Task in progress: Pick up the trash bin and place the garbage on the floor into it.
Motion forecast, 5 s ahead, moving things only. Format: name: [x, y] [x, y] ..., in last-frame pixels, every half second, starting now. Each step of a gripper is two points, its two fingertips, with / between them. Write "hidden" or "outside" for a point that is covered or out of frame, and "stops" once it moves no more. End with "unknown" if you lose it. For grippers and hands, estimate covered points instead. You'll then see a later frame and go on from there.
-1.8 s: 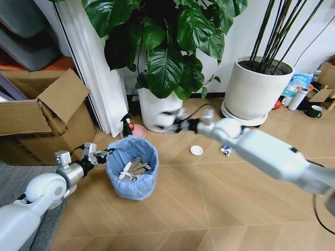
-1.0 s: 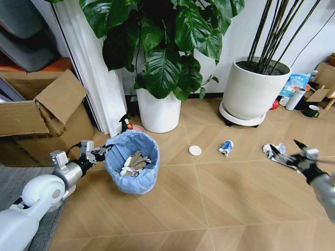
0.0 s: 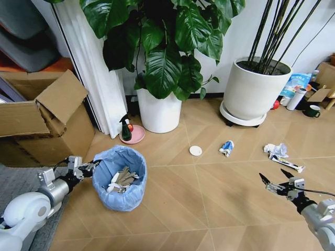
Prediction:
trash bin with blue liner: [120, 178] [121, 176] [123, 176] [124, 174] [124, 172] [124, 172] [125, 172] [125, 174] [127, 180] [130, 187] [130, 187]
white plastic lid: [195, 151] [196, 155] [197, 160] [198, 165] [199, 170] [197, 171] [194, 175] [192, 183] [192, 188] [192, 190] [193, 194]
crushed blue and white paper cup: [226, 149] [228, 153] [230, 157] [232, 162] [234, 167] [232, 169] [229, 173] [229, 180] [230, 185] [230, 186] [232, 191]
crumpled white paper: [275, 151] [278, 155] [282, 160] [286, 165] [289, 170] [288, 171] [285, 174] [287, 182] [289, 187] [290, 190] [294, 194]
long black and white wrapper: [287, 163] [289, 168] [294, 174] [297, 180] [300, 186] [299, 187] [298, 191] hidden hidden [304, 208] [308, 213]
robot's left gripper: [101, 160]/[101, 160] [102, 159]/[102, 159] [104, 159]/[104, 159] [104, 157]/[105, 157] [105, 155]/[105, 155] [105, 155]/[105, 155] [106, 155]/[106, 155] [106, 155]/[106, 155] [110, 165]/[110, 165] [112, 167]/[112, 167] [112, 166]/[112, 166]
robot's right gripper: [279, 170]/[261, 174] [279, 171]/[261, 175] [279, 170]/[261, 175] [279, 169]/[261, 174] [279, 168]/[261, 173] [278, 168]/[260, 173] [278, 169]/[261, 173] [279, 169]/[261, 174] [272, 170]/[255, 177] [267, 171]/[252, 178] [266, 170]/[251, 178]

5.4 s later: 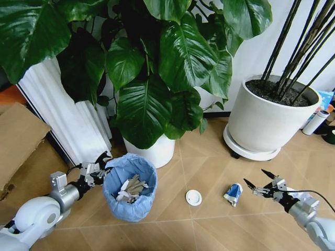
trash bin with blue liner: [130, 187] [136, 183] [133, 181] [132, 179] [131, 177] [130, 174] [130, 174] [130, 173] [129, 173] [129, 175] [134, 181]
white plastic lid: [194, 198] [194, 198] [194, 198] [194, 198] [194, 198] [194, 198] [194, 198] [194, 198] [193, 199] [196, 198] [192, 186]
robot's left gripper: [112, 167]/[112, 167] [119, 161]/[119, 161] [116, 160]/[116, 160] [114, 158]/[114, 158] [113, 157]/[113, 157] [112, 154]/[112, 154] [112, 153]/[112, 153] [112, 152]/[112, 152] [112, 152]/[112, 152] [110, 155]/[110, 155] [116, 161]/[116, 161]
robot's right gripper: [260, 171]/[245, 180] [224, 172]/[215, 183] [205, 178]/[202, 193] [204, 187]/[205, 204] [196, 193]/[201, 210] [188, 197]/[192, 214] [192, 198]/[196, 215] [193, 201]/[195, 215] [194, 205]/[195, 211] [196, 207]/[196, 207] [200, 193]/[200, 193]

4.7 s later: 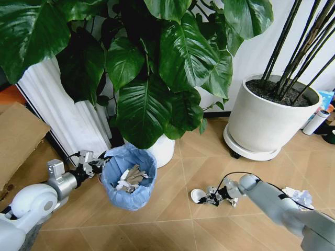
trash bin with blue liner: [129, 176] [138, 184] [148, 190] [151, 190] [151, 188] [151, 186] [150, 185] [149, 185] [145, 183] stops
white plastic lid: [198, 196] [188, 179] [173, 166] [161, 177] [160, 189] [160, 191] [159, 191] [158, 190] [154, 189] stops
robot's left gripper: [112, 156]/[112, 156] [120, 166]/[120, 166] [131, 168]/[131, 168] [135, 167]/[135, 168] [134, 165]/[134, 166] [133, 163]/[133, 163] [133, 163]/[133, 163] [132, 162]/[132, 163] [128, 161]/[128, 161] stops
robot's right gripper: [199, 203]/[199, 203] [198, 183]/[198, 183] [178, 174]/[178, 174] [165, 186]/[165, 186] [160, 180]/[164, 189] [179, 157]/[185, 175] [229, 156]/[225, 171] [254, 171]/[240, 176] [250, 188]/[235, 184] [247, 192]/[232, 188] [235, 192]/[229, 190]

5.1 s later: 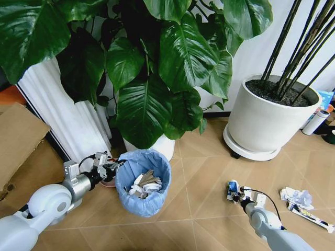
trash bin with blue liner: [143, 183] [146, 186] [161, 186] [167, 185] [173, 183] [175, 183] [168, 183] [163, 183] [160, 183] stops
white plastic lid: [152, 188] [154, 191] [168, 192] [174, 191] [180, 190] [181, 190] [175, 190] [170, 190] [167, 191] stops
crushed blue and white paper cup: [233, 191] [231, 183] [221, 167] [202, 170] [184, 173] [174, 176] [168, 176] [163, 177] [160, 177] stops
crumpled white paper: [297, 198] [297, 198] [297, 198] hidden hidden hidden [297, 198] [295, 198] [292, 199] [272, 199] [247, 199]
long black and white wrapper: [311, 218] [311, 218] [311, 218] [311, 218] [311, 218] [311, 218] [311, 218] [309, 218] [306, 218] [285, 218] [259, 219]
robot's left gripper: [126, 160]/[126, 160] [128, 163]/[128, 163] [144, 164]/[145, 164] [158, 159]/[158, 159] [158, 159]/[159, 159] [158, 159]/[158, 159] [152, 159]/[152, 159] [145, 161]/[145, 161] [142, 160]/[142, 160] [143, 161]/[143, 161] [144, 161]/[144, 161]
robot's right gripper: [234, 191]/[230, 190] [231, 185]/[231, 185] [221, 169]/[221, 169] [200, 174]/[200, 174] [181, 167]/[182, 171] [182, 158]/[183, 172] [241, 145]/[233, 159] [279, 168]/[262, 174] [279, 186]/[261, 190] [276, 188]/[258, 193] [275, 188]/[258, 193]

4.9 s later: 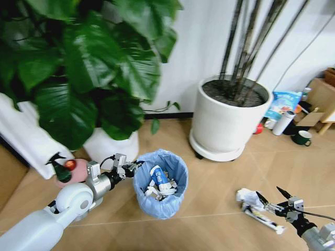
trash bin with blue liner: [161, 184] [161, 185] [161, 185] [162, 186] [161, 187] [162, 187] [168, 185] [182, 184] [189, 184] [191, 183] [187, 181]
white plastic lid: [167, 191] [167, 192] [168, 193] [169, 194] [169, 195] [169, 195] [175, 193] [188, 192] [195, 192] [195, 191] hidden
crushed blue and white paper cup: [160, 178] [161, 179] [161, 180] [162, 181] [162, 182] [162, 182] [169, 180] [182, 179] [189, 179] [189, 178] [184, 175]
crumpled white paper: [251, 199] [233, 199] [225, 199] [225, 199] [225, 198] [227, 194] [227, 183] [216, 169] [203, 166] [197, 173] [193, 176]
long black and white wrapper: [263, 219] [244, 219] [235, 218] stops
robot's left gripper: [144, 161]/[144, 161] [145, 162]/[145, 162] [144, 162]/[144, 162] [145, 163]/[145, 163] [145, 164]/[145, 164] [146, 165]/[146, 165] [154, 161]/[154, 161] [171, 158]/[171, 158] [175, 158]/[175, 158] [176, 156]/[176, 156] [172, 157]/[172, 157]
robot's right gripper: [275, 188]/[258, 193] [272, 188]/[255, 194] [264, 193]/[249, 199] [246, 196]/[235, 202] [232, 191]/[228, 193] [233, 192]/[233, 192] [243, 176]/[243, 176] [231, 154]/[231, 154] [213, 159]/[213, 159] [202, 162]/[201, 169] [218, 147]/[215, 163]

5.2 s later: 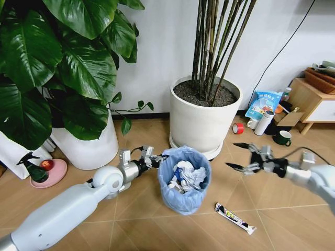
trash bin with blue liner: [184, 180] [173, 173] [174, 171] [176, 169] [177, 168] [178, 167] [178, 168] [179, 169] [183, 174] [189, 174] [193, 174]
crushed blue and white paper cup: [181, 175] [170, 169] [171, 167] [173, 166] [174, 164] [175, 164] [175, 164] [176, 165] [179, 170] [184, 169] [188, 168]
crumpled white paper: [191, 175] [178, 168] [181, 167] [182, 165] [184, 163] [184, 163] [184, 163] [185, 164] [189, 169] [194, 169] [198, 168]
long black and white wrapper: [234, 218] [234, 218] [234, 218] [234, 218] [234, 218] [236, 215] [238, 210] [242, 197] [250, 155] [226, 143] [207, 140]
robot's left gripper: [168, 156]/[168, 156] [157, 151]/[157, 151] [158, 148]/[158, 148] [162, 146]/[162, 146] [162, 145]/[162, 145] [161, 144]/[161, 144] [161, 143]/[161, 143] [162, 147]/[162, 147] [167, 151]/[167, 151] [175, 149]/[175, 149] [178, 148]/[178, 148]
robot's right gripper: [234, 146]/[229, 164] [251, 187]/[247, 203] [252, 208]/[247, 223] [247, 214]/[242, 229] [244, 215]/[240, 229] [240, 221]/[238, 229] [240, 224]/[240, 226] [250, 203]/[250, 204] [261, 154]/[261, 155] [238, 147]/[238, 148] [205, 148]/[204, 149]

